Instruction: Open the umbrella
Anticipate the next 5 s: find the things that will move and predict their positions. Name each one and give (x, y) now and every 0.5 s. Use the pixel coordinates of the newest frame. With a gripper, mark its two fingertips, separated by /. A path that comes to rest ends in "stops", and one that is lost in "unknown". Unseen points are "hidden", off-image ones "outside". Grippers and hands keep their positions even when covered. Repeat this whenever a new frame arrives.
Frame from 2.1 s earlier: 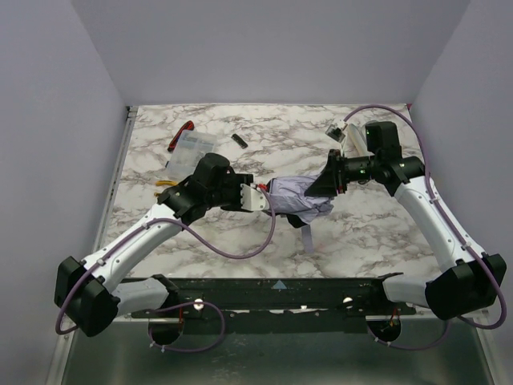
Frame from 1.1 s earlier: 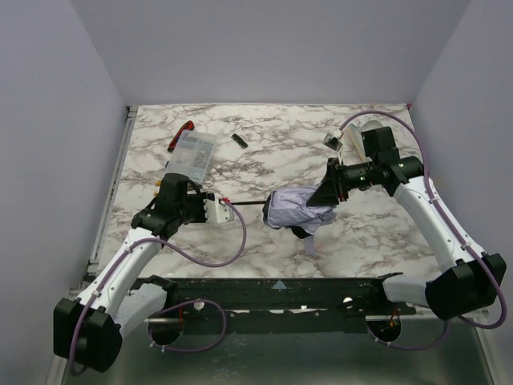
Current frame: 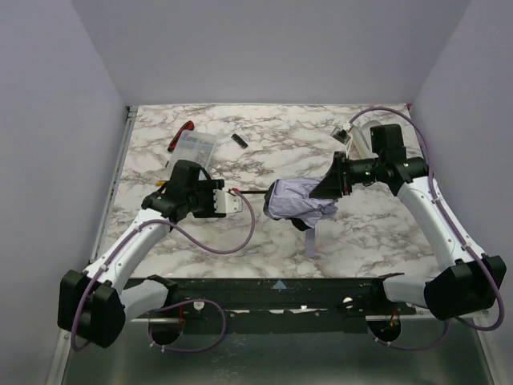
lavender and black folding umbrella: (290, 200) (288, 200) (287, 198) (289, 184) (287, 164) (289, 135) (293, 124) (289, 124) (282, 129) (271, 142) (258, 160)
robot's left gripper: (215, 190)/(216, 206) (205, 192)/(206, 199) (180, 196)/(181, 198) (176, 159)/(185, 178) (197, 123)/(218, 147) (217, 116)/(232, 123) (242, 99)/(251, 94) (261, 90)/(266, 84) (265, 83)/(266, 82) (261, 92)/(261, 92) (259, 110)/(260, 110)
robot's right gripper: (310, 194)/(311, 192) (309, 196)/(310, 194) (313, 192)/(314, 190) (317, 179)/(318, 177) (316, 160)/(317, 159) (321, 138)/(323, 135) (328, 132)/(331, 128) (320, 134)/(323, 129) (314, 146)/(318, 140) (310, 166)/(323, 147) (311, 160)/(326, 141)

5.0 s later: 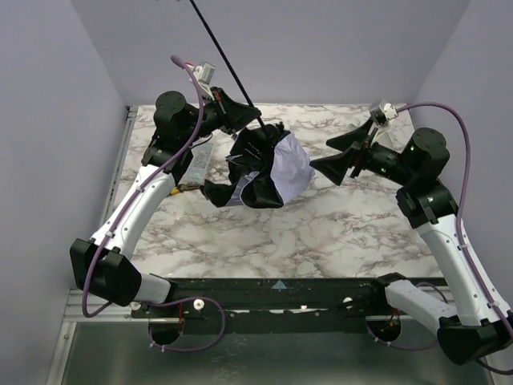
lavender and black folding umbrella: (258, 160) (244, 178) (256, 184) (260, 189) (262, 194) (281, 156) (277, 156) (281, 160) (271, 176) (274, 180) (271, 187)
robot's left gripper: (259, 109)/(260, 110) (274, 130)/(275, 132) (287, 151)/(287, 153) (294, 156)/(295, 158) (295, 161)/(295, 163) (244, 127)/(259, 153) (276, 147)/(280, 169) (284, 162)/(284, 174) (279, 188)/(271, 214) (249, 197)/(243, 224) (267, 157)/(269, 176)
robot's right gripper: (311, 161)/(326, 141) (310, 153)/(324, 135) (302, 146)/(309, 131) (289, 149)/(294, 137) (287, 144)/(287, 143) (310, 114)/(311, 114) (300, 114)/(301, 114) (300, 112)/(301, 112) (299, 112)/(300, 111) (304, 111)/(305, 110) (304, 111)/(305, 111)

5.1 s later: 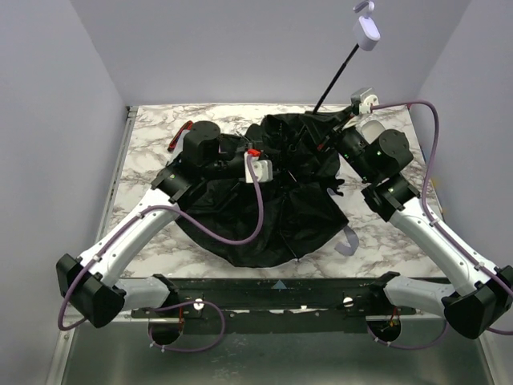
lavender and black folding umbrella: (269, 189) (271, 197) (269, 200) (266, 199) (269, 201) (278, 207) (287, 213) (281, 207) (281, 209) (283, 207) (277, 205)
robot's left gripper: (280, 154)/(281, 171) (290, 193)/(287, 206) (276, 195)/(274, 207) (291, 166)/(292, 175) (320, 172)/(320, 180) (319, 172)/(318, 201) (267, 129)/(276, 159) (278, 140)/(285, 157) (304, 139)/(309, 159) (317, 149)/(317, 151) (307, 153)/(307, 155)
robot's right gripper: (303, 112)/(304, 112) (302, 110)/(303, 109) (301, 111)/(302, 110) (304, 109)/(305, 109) (307, 108)/(308, 107) (305, 110)/(306, 109) (305, 116)/(307, 115) (302, 118)/(303, 117) (298, 125)/(299, 124) (301, 132)/(313, 119) (330, 143)/(346, 135)

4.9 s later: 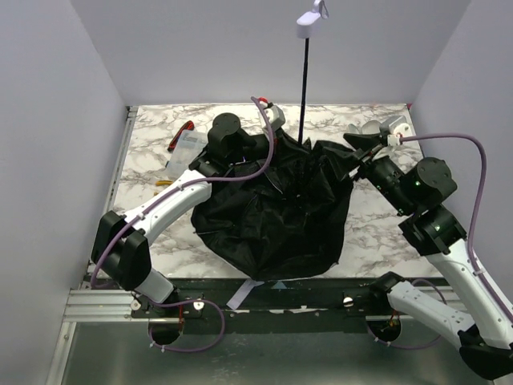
lavender and black folding umbrella: (277, 205) (277, 204) (281, 199) (281, 204) (279, 201) (287, 202) (287, 208) (287, 214) (288, 217) (289, 214) (289, 204)
robot's left gripper: (309, 151)/(309, 152) (311, 158)/(311, 160) (305, 158)/(305, 160) (299, 155)/(299, 157) (301, 148)/(302, 150) (299, 136)/(299, 138) (302, 145)/(302, 147) (306, 150)/(307, 152) (308, 149)/(308, 152) (292, 157)/(297, 176) (252, 191)/(258, 210)
robot's right gripper: (325, 145)/(344, 133) (308, 152)/(313, 149) (303, 165)/(317, 158) (313, 166)/(328, 150) (302, 189)/(306, 178) (303, 225)/(306, 215) (299, 163)/(310, 143) (295, 128)/(303, 115) (295, 121)/(296, 120) (294, 116)/(295, 115) (300, 102)/(301, 102)

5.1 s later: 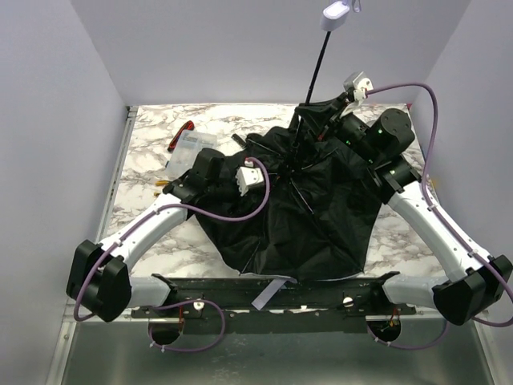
lavender and black folding umbrella: (289, 202) (286, 196) (280, 195) (266, 183) (267, 178) (258, 161) (237, 150) (215, 130) (195, 111) (194, 108) (201, 114)
robot's left gripper: (249, 192)/(255, 211) (261, 131)/(269, 149) (301, 125)/(305, 134) (290, 122)/(294, 129) (285, 115)/(291, 125) (284, 119)/(286, 123) (274, 117)/(275, 119) (260, 89)/(261, 92) (253, 99)/(253, 101) (250, 99)/(249, 101) (249, 109)/(248, 111)
robot's right gripper: (299, 104)/(300, 103) (297, 104)/(297, 103) (295, 102)/(295, 101) (291, 98)/(292, 98) (291, 90)/(291, 90) (292, 85)/(293, 85) (300, 113)/(314, 96) (312, 139)/(337, 123) (313, 133)/(336, 118) (296, 169)/(309, 152) (299, 163)/(312, 143)

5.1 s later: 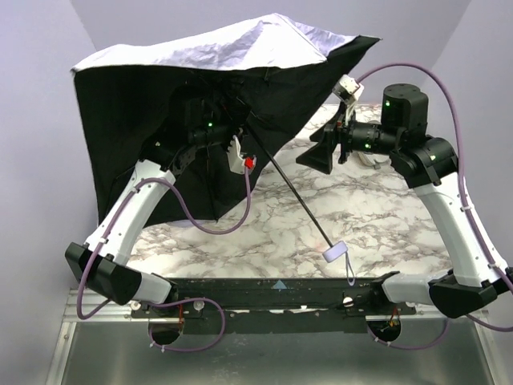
lavender and black folding umbrella: (202, 115) (219, 105) (221, 105) (214, 104) (214, 107) (222, 101) (225, 97) (223, 96) (224, 94) (225, 89) (221, 85)
robot's left gripper: (250, 108)/(249, 111) (257, 97)/(256, 99) (259, 91)/(257, 97) (264, 86)/(261, 98) (261, 92)/(257, 108) (253, 92)/(250, 113) (254, 93)/(256, 101) (250, 89)/(250, 92) (255, 80)/(255, 82) (241, 65)/(241, 67) (242, 59)/(242, 61)
robot's right gripper: (295, 159)/(308, 139) (275, 172)/(282, 163) (274, 170)/(275, 170) (276, 162)/(276, 161) (279, 161)/(279, 162) (282, 157)/(282, 158) (283, 156)/(284, 157) (290, 163)/(295, 159) (301, 188)/(306, 183) (307, 189)/(307, 188) (308, 186)/(308, 186)

